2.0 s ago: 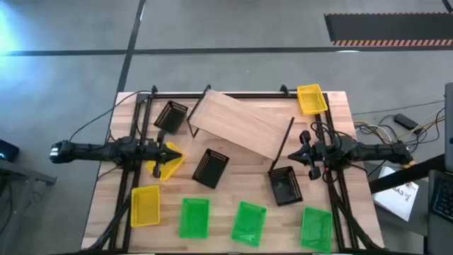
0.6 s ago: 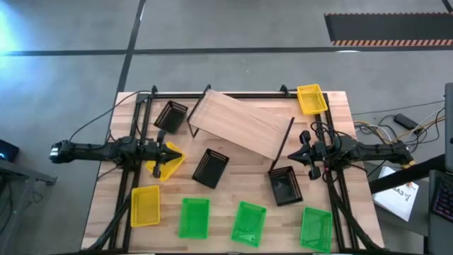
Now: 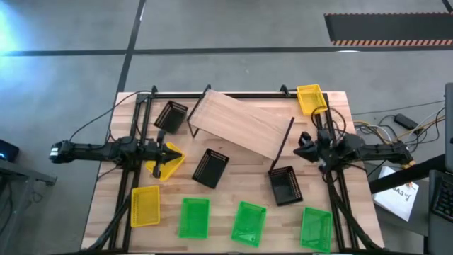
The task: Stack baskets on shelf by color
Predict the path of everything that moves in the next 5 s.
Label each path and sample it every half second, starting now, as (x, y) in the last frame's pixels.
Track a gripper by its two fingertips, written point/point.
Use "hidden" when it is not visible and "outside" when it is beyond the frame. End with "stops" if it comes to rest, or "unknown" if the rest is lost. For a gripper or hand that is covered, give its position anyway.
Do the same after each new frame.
black basket: (285, 186) (285, 186) (285, 186) (285, 186) (285, 186) (283, 183) (271, 198) (249, 137) (260, 134) (272, 130) (273, 130)
robot's right gripper: (290, 152)/(290, 152) (293, 141)/(293, 141) (288, 158)/(288, 158) (293, 213)/(292, 208) (295, 209)/(293, 201) (293, 201)/(293, 201) (277, 215)/(277, 215) (247, 153)/(247, 153) (263, 145)/(263, 145) (270, 148)/(270, 148) (270, 149)/(272, 145)

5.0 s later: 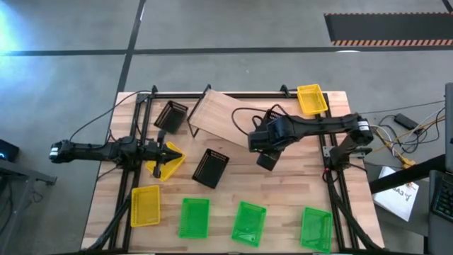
yellow basket: (166, 161) (166, 161) (166, 161) (166, 161) (166, 161) (166, 161) (166, 161) (166, 161) (167, 163) (168, 165) (199, 155)
robot's left gripper: (183, 157)/(183, 157) (183, 157)/(183, 157) (183, 157)/(183, 157) (164, 141)/(164, 141) (178, 147)/(178, 147) (166, 167)/(165, 169) (159, 171)/(156, 178) (159, 170)/(156, 177) (160, 170)/(158, 176) (157, 173)/(157, 173) (189, 182)/(189, 182)
robot's right gripper: (270, 149)/(272, 145) (256, 160)/(260, 153) (258, 197)/(261, 191) (258, 202)/(262, 196) (260, 193)/(263, 187) (271, 190)/(275, 183) (274, 191)/(277, 184) (274, 190)/(277, 183) (276, 191)/(279, 184) (277, 192)/(279, 185) (279, 184)/(282, 176)

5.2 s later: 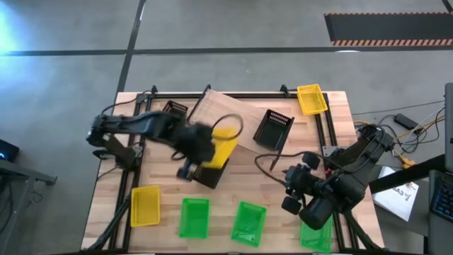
yellow basket: (219, 147) (217, 113) (212, 110) stops
green basket: (249, 223) (249, 223) (249, 223) (249, 223) (249, 223) (249, 223) (249, 224) (246, 223) (238, 214) (231, 174) (235, 126)
robot's left gripper: (209, 158)/(209, 158) (209, 124)/(209, 124) (204, 123)/(204, 123) (204, 117)/(202, 122) (202, 135)/(202, 143) (205, 185)/(204, 192) (200, 208)/(198, 215) (196, 210)/(195, 217) (196, 210)/(194, 218) (191, 205)/(189, 212) (191, 203)/(190, 210)
robot's right gripper: (279, 180)/(283, 173) (281, 190)/(285, 183) (281, 193)/(284, 186) (280, 193)/(284, 186) (270, 200)/(273, 193) (253, 238)/(255, 230) (248, 251)/(249, 244) (245, 247)/(246, 244) (235, 235)/(235, 235) (225, 187)/(225, 187) (232, 137)/(232, 137)

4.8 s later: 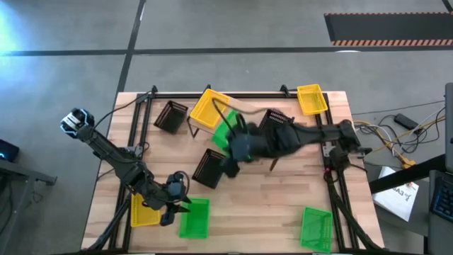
green basket: (231, 132) (239, 117) stops
yellow basket: (145, 205) (145, 205) (145, 205) (145, 205) (145, 205) (145, 205) (145, 205) (145, 205) (145, 205) (147, 203) (158, 206)
robot's left gripper: (191, 204)/(190, 211) (192, 202)/(191, 209) (192, 202)/(191, 209) (192, 202)/(191, 209) (192, 202)/(191, 209) (194, 199)/(193, 206) (195, 191)/(195, 197) (150, 218)/(149, 225) (147, 219)/(146, 226) (148, 221)/(148, 221) (145, 228)/(145, 228)
robot's right gripper: (225, 148)/(225, 148) (235, 132)/(235, 132) (237, 134)/(237, 134) (237, 137)/(238, 134) (236, 144)/(240, 137) (232, 195)/(235, 189) (243, 226)/(246, 222) (243, 223)/(244, 220) (238, 211)/(240, 209) stops

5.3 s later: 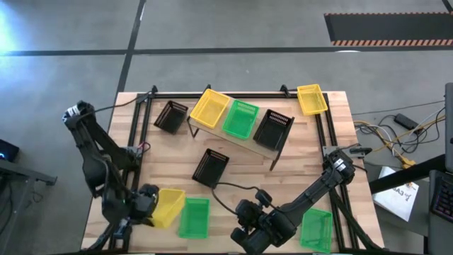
yellow basket: (165, 208) (188, 161) (211, 114) (212, 101) (212, 103) (212, 102) (210, 106) stops
robot's left gripper: (155, 226)/(154, 226) (189, 176)/(189, 176) (207, 126)/(207, 126) (203, 116)/(203, 116) (201, 119)/(201, 119) (203, 118)/(203, 118) (204, 118)/(202, 122) (206, 117)/(204, 121) (197, 146)/(196, 150) (196, 179)/(195, 183) (200, 197)/(199, 201)
robot's right gripper: (237, 212)/(239, 209) (238, 214)/(240, 212) (240, 219)/(242, 217) (240, 219)/(242, 217) (240, 217)/(241, 215) (240, 217)/(241, 215) (240, 217)/(241, 215) (240, 218)/(242, 216) (252, 223)/(254, 221) (286, 249)/(287, 247) outside

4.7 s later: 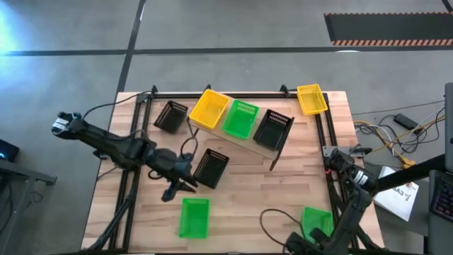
green basket: (316, 229) (316, 229) (316, 228) (309, 228) (272, 217) (248, 172) (231, 131) (240, 110) (241, 113) (244, 117) (242, 118)
robot's left gripper: (197, 188)/(196, 192) (201, 203)/(199, 207) (199, 212)/(197, 215) (191, 213)/(189, 217) (189, 206)/(188, 210) (190, 189)/(190, 193) (190, 175)/(190, 178) (193, 177)/(193, 181) stops
robot's right gripper: outside/(301, 254) outside/(317, 251) (313, 252)/(315, 247) (304, 250)/(305, 250) (255, 238)/(255, 238) (220, 191)/(220, 191) (227, 138)/(227, 138) (237, 124)/(237, 124) (240, 128)/(240, 128) (240, 131)/(242, 127) (238, 136)/(241, 128)

